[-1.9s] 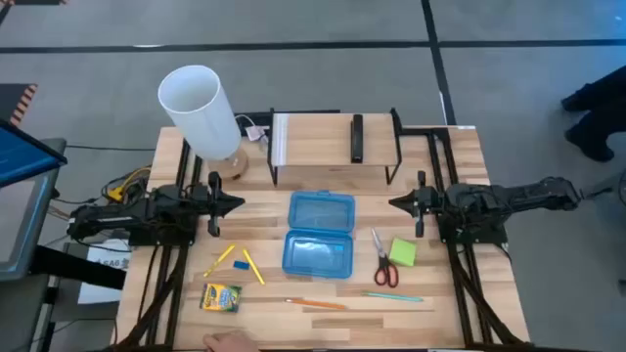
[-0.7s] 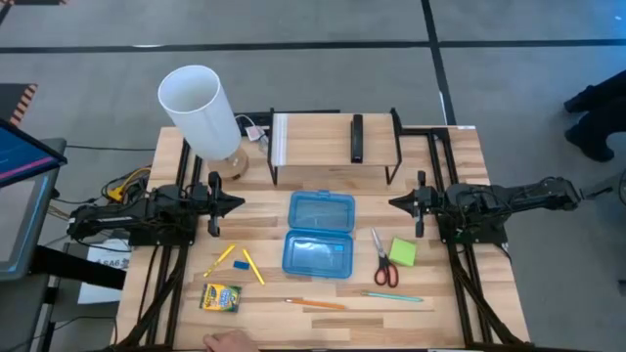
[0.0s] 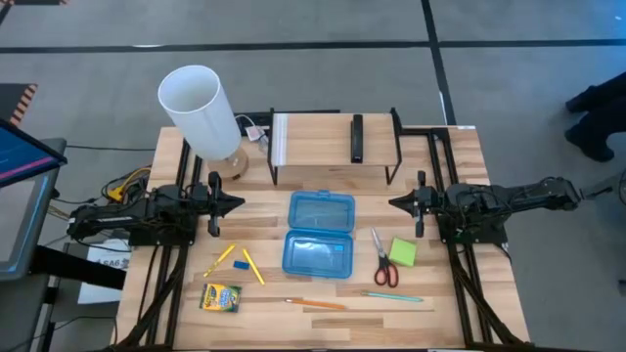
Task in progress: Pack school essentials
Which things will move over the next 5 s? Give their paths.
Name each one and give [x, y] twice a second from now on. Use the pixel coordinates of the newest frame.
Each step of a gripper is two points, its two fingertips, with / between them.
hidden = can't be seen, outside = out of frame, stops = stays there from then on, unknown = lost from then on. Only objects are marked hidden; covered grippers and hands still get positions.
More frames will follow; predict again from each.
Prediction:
robot's left gripper: [245, 201]/[245, 201] [245, 201]/[245, 201] [245, 201]/[245, 201] [244, 197]/[244, 197] [242, 191]/[242, 191] [249, 197]/[249, 197] [251, 203]/[252, 208] [248, 216]/[249, 221] [253, 228]/[254, 234] [259, 243]/[259, 253] [264, 261]/[261, 273]

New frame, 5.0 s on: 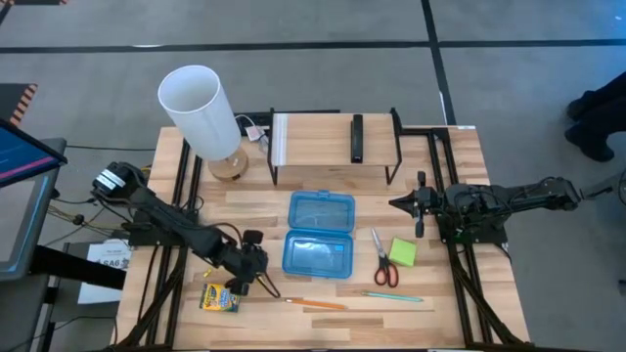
yellow marker: hidden hidden hidden hidden [294, 251] hidden hidden hidden [318, 250] stops
robot's left gripper: [264, 261]/[261, 273] [259, 268]/[255, 279] [257, 273]/[257, 274] [266, 264]/[266, 264] [297, 252]/[297, 252] [319, 254]/[319, 254] [319, 255]/[319, 255] [320, 252]/[319, 258] [301, 254]/[300, 262] [274, 250]/[274, 258] [250, 244]/[252, 250]

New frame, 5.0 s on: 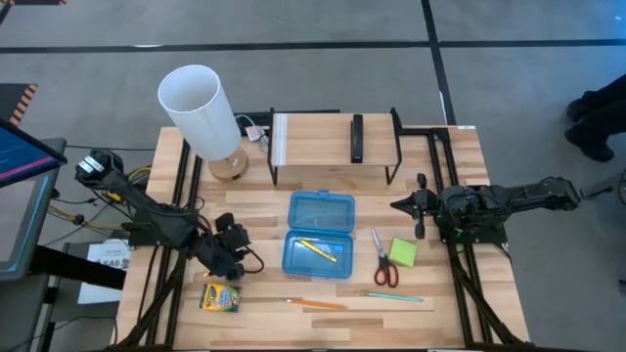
robot's left gripper: [250, 244]/[252, 250] [237, 247]/[238, 253] [228, 241]/[230, 247] [255, 237]/[257, 243] [282, 242]/[281, 246] [283, 235]/[283, 236] [282, 234]/[282, 235] [282, 234]/[282, 235] [283, 229]/[283, 229] stops
robot's right gripper: [390, 206]/[390, 204] [390, 206]/[390, 204] [390, 206]/[390, 204] [390, 206]/[390, 204] [390, 206]/[390, 204] [390, 206]/[390, 204] [391, 197]/[391, 195] [390, 192]/[391, 190] [391, 181]/[391, 179] [384, 200]/[384, 197] [377, 220]/[378, 217]

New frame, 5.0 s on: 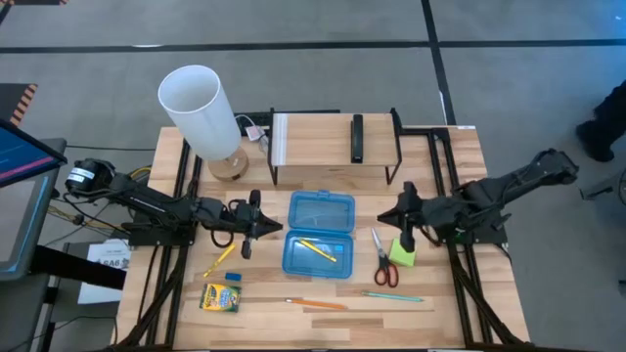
green sticky note pad: [402, 252] hidden hidden [402, 252] [403, 251] [406, 246] [386, 250] [366, 253] [345, 256] [336, 257] [331, 258]
robot's right gripper: [377, 220]/[378, 217] [383, 232]/[383, 229] [389, 249]/[390, 244] [398, 269]/[402, 256] [406, 262]/[410, 250] [409, 255]/[410, 254] [410, 255]/[410, 255] [400, 250]/[400, 250] [357, 257]/[357, 257] [339, 257]/[339, 257] [340, 262]/[340, 254]

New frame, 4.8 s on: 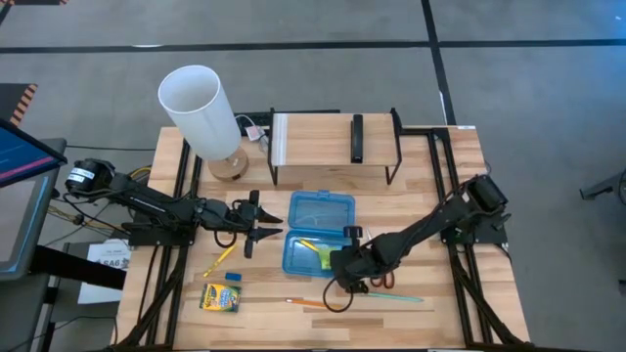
robot's right gripper: [340, 260]/[340, 257] [348, 263]/[348, 248] [377, 279]/[378, 264] [387, 298]/[387, 287] [389, 294]/[389, 285] [383, 299]/[384, 289] [386, 295]/[387, 289] [386, 292]/[386, 291] [387, 290]/[387, 290] [386, 288]/[386, 288] [368, 276]/[368, 276]

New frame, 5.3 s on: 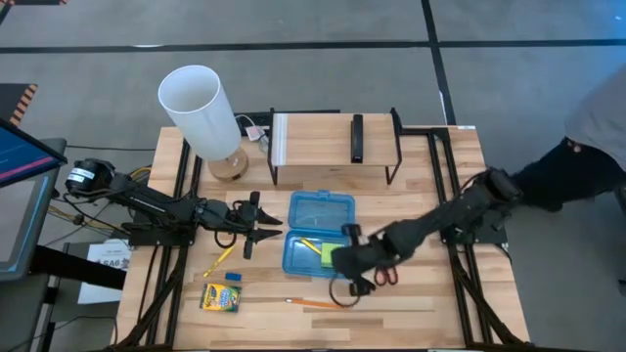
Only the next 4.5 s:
robot's right gripper: [338, 265]/[338, 265] [318, 256]/[318, 255] [313, 255]/[312, 250] [319, 276]/[317, 262] [330, 309]/[326, 294] [334, 321]/[331, 307] [337, 314]/[336, 302] [341, 303]/[340, 300] [337, 301]/[337, 301] [334, 296]/[334, 296]

